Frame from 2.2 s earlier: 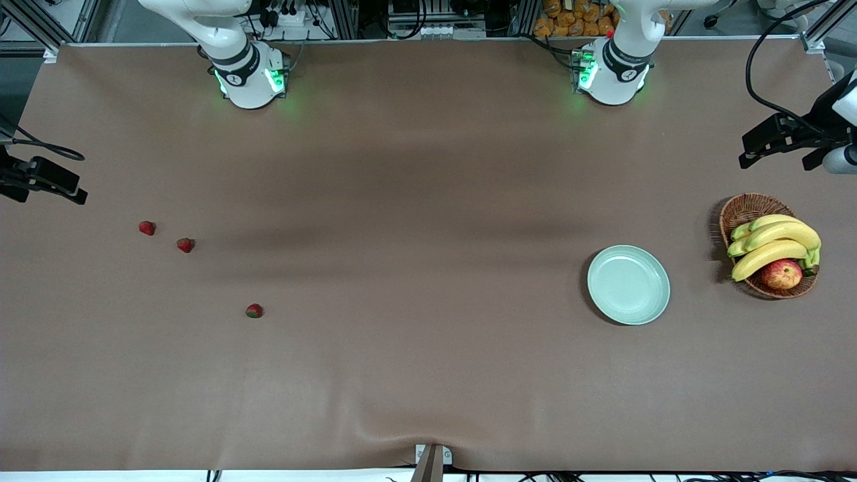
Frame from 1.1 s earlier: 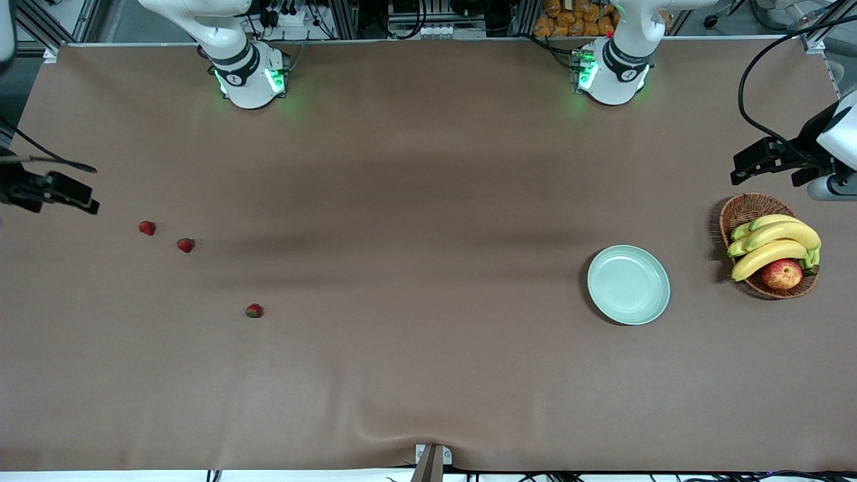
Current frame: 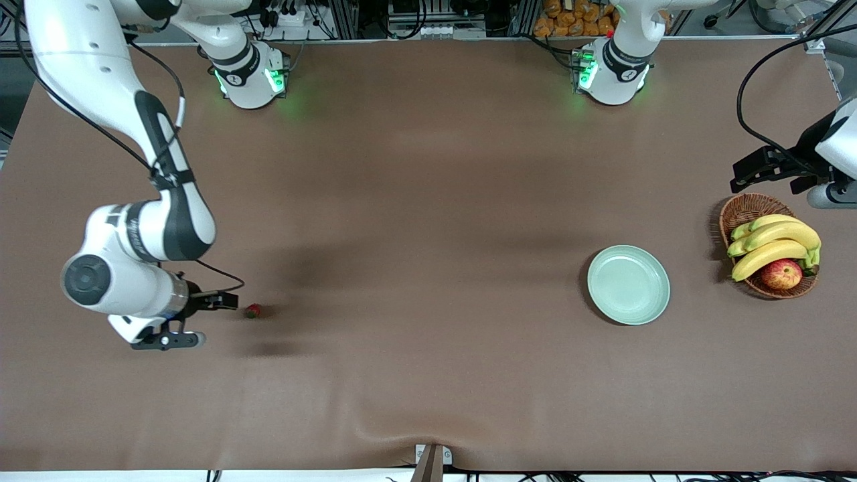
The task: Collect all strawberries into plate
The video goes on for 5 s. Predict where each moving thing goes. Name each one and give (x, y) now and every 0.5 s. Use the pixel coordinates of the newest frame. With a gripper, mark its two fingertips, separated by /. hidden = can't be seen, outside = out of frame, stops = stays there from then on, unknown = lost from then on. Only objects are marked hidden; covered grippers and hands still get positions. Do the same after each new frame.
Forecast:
robot's right gripper: (194, 307)/(232, 305) (212, 311)/(248, 315) (232, 307)/(267, 312) (237, 305)/(270, 311) (243, 305)/(266, 309) (248, 311)/(258, 312) (254, 320)/(266, 320) (329, 305)/(341, 301) (371, 296)/(382, 292) (407, 289)/(417, 284) (443, 270)/(453, 264)

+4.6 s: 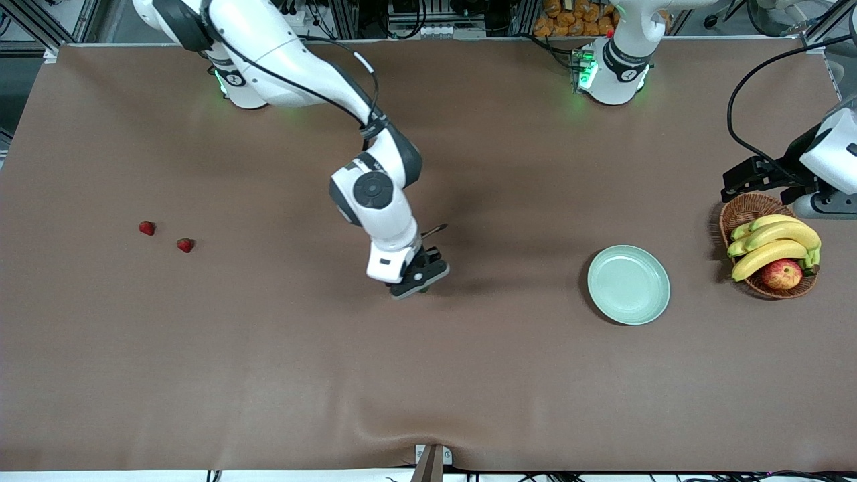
robot's left gripper: (725, 199)/(780, 200) (727, 198)/(781, 199) (722, 198)/(776, 199) (721, 199)/(775, 199) (720, 199)/(774, 200) (722, 198)/(776, 199) (722, 197)/(776, 198) (721, 197)/(775, 198) (677, 202)/(729, 200) (567, 233)/(611, 229) (475, 243)/(509, 231)
robot's right gripper: (415, 287)/(425, 281) (445, 268)/(454, 261) (448, 262)/(457, 256) (445, 265)/(460, 256) (441, 275)/(471, 256) (424, 278)/(458, 261) (401, 267)/(438, 256) (380, 268)/(420, 259) (359, 279)/(401, 272) (354, 281)/(396, 274) (344, 282)/(387, 276)

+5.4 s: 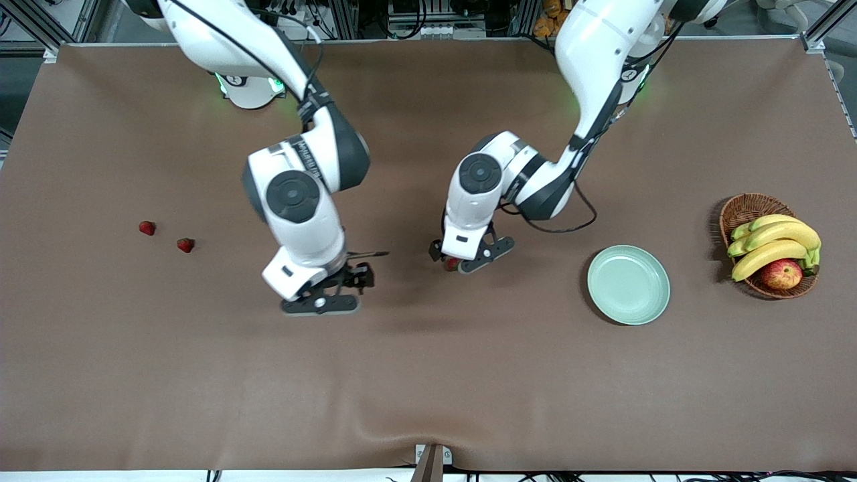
dark red strawberry with green top: (453, 264) hidden hidden hidden hidden hidden hidden hidden hidden (628, 285) (628, 285)
robot's left gripper: (443, 257)/(473, 241) (444, 265)/(466, 252) (449, 265)/(459, 259) (459, 279)/(469, 272) (532, 281)/(543, 273) (607, 280)/(620, 274) (646, 277)/(660, 273) (645, 280)/(657, 276) (630, 288)/(644, 285) (631, 297)/(668, 287) (654, 275)/(699, 264)
robot's right gripper: (317, 292)/(361, 289) (271, 296)/(316, 299) (203, 286)/(247, 296) (174, 280)/(216, 294) (169, 280)/(211, 294) (170, 280)/(212, 294) (170, 281)/(212, 295) (166, 281)/(208, 295) (115, 274)/(157, 285) (128, 259)/(165, 267) (151, 255)/(186, 259)

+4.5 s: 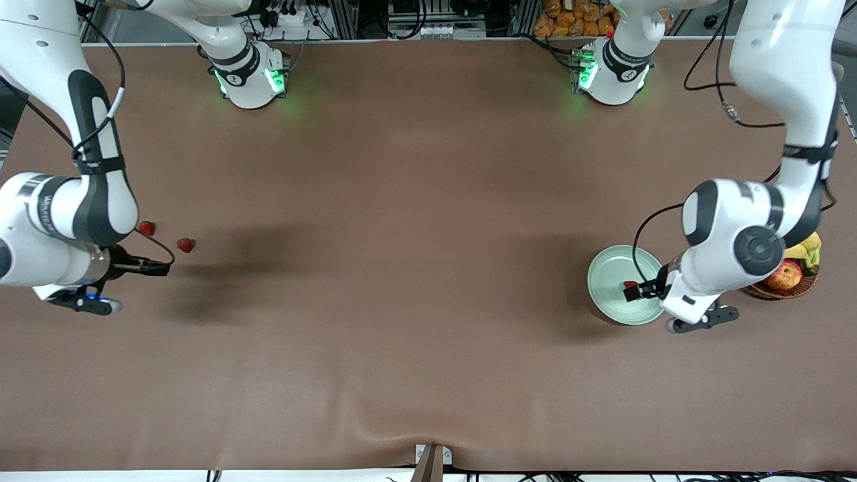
red strawberry: (186, 245) (186, 245) (186, 245) (186, 245) (186, 245) (181, 250) (184, 277) (198, 305) hidden hidden hidden
robot's left gripper: (632, 297)/(669, 287) (653, 274)/(698, 264) (668, 257)/(715, 246) (679, 246)/(728, 234) (679, 247)/(728, 235) (687, 247)/(736, 234) (692, 243)/(741, 229) (709, 230)/(760, 218) (701, 228)/(751, 216) (663, 240)/(712, 232) (624, 260)/(669, 251)
robot's right gripper: (130, 258)/(167, 266) (152, 254)/(187, 258) (165, 240)/(198, 242) (162, 240)/(195, 242) (166, 239)/(196, 240) (179, 238)/(190, 239) (163, 273)/(175, 272) (228, 306)/(241, 302) (332, 300)/(344, 296) (430, 279)/(441, 275) (465, 265)/(478, 261)

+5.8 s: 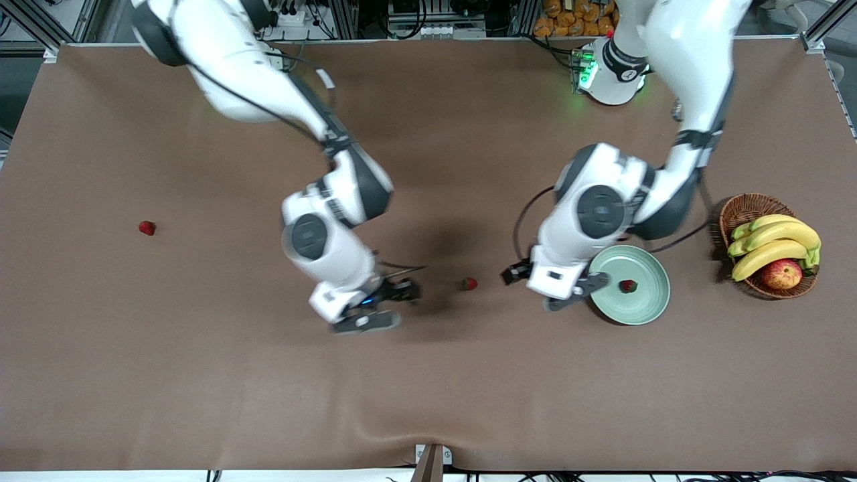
red strawberry: (469, 284) hidden hidden hidden hidden hidden hidden hidden (629, 273) (629, 273) hidden
red strawberry: (147, 228) hidden (147, 228) (147, 228) (147, 228) (147, 228) (147, 228) (147, 228) (143, 240) (183, 282) hidden
robot's left gripper: (511, 280)/(546, 262) (460, 290)/(486, 268) (460, 284)/(477, 268) (460, 290)/(474, 277) (465, 292)/(473, 285) (502, 303)/(512, 295) (576, 295)/(588, 289) (624, 285)/(637, 281) (617, 287)/(654, 280) (619, 294)/(659, 285) (599, 292)/(639, 283)
robot's right gripper: (373, 307)/(411, 302) (221, 331)/(260, 330) (110, 287)/(148, 292) (92, 246)/(125, 248) (124, 234)/(155, 231) (130, 230)/(161, 225) (131, 227)/(161, 222) (142, 227)/(157, 224) (139, 238)/(150, 236) (171, 286)/(183, 280) (255, 306)/(267, 298)

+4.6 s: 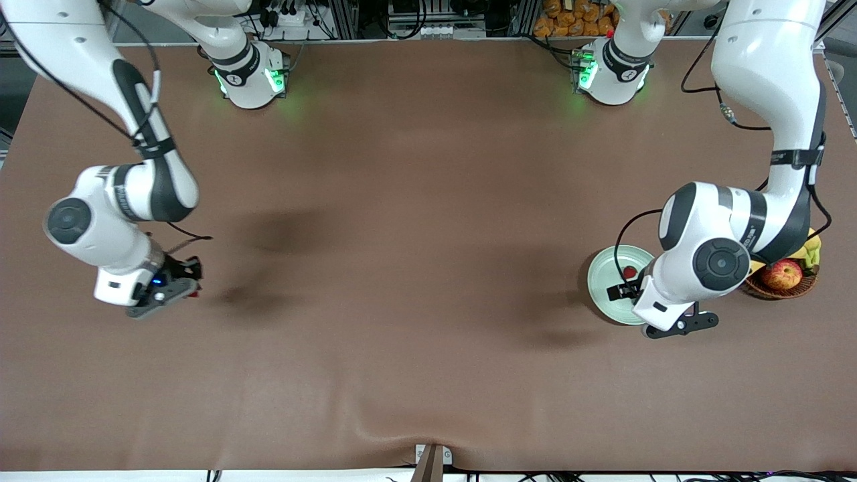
red strawberry: (191, 291) hidden hidden hidden hidden hidden (459, 272) hidden hidden hidden hidden
robot's left gripper: (618, 294)/(658, 285) (593, 292)/(634, 283) (565, 289)/(604, 275) (548, 289)/(585, 273) (537, 289)/(573, 272) (512, 295)/(544, 276) (469, 294)/(496, 271) (444, 279)/(465, 261) (454, 278)/(463, 271) (504, 300)/(513, 291) (572, 303)/(583, 296)
robot's right gripper: (183, 293)/(196, 286) (276, 306)/(288, 298) (376, 289)/(386, 279) (437, 264)/(446, 256) (452, 273)/(465, 265) (435, 279)/(467, 259) (337, 290)/(380, 275) (202, 275)/(251, 269) (59, 216)/(113, 211) (48, 175)/(101, 174) (41, 161)/(93, 163)

